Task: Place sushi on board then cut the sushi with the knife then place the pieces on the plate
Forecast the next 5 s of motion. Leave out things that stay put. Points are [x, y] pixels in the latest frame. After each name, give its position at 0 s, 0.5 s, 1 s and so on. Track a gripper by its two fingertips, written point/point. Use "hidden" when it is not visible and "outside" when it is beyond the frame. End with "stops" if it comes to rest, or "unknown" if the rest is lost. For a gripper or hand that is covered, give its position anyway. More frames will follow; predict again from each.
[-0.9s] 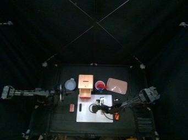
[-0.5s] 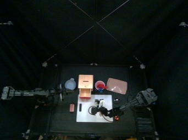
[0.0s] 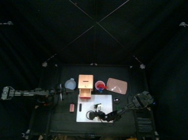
dark green sushi roll: [96, 109] [96, 107] [97, 106] [96, 108] [94, 115] [93, 117] [93, 118] [93, 118] [93, 116] [92, 115] [92, 114]
right gripper: [96, 107]/[96, 111] [96, 106]/[96, 110] [97, 105]/[96, 109] [96, 106]/[96, 111] [95, 113]/[95, 116] [95, 115]/[94, 119] [94, 117]/[94, 120] [94, 117]/[93, 121] [93, 116]/[93, 121] [93, 115]/[93, 120] [95, 114]/[95, 119]

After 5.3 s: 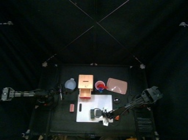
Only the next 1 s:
right gripper: [99, 113]/[98, 118] [103, 101]/[103, 106] [107, 93]/[107, 97]

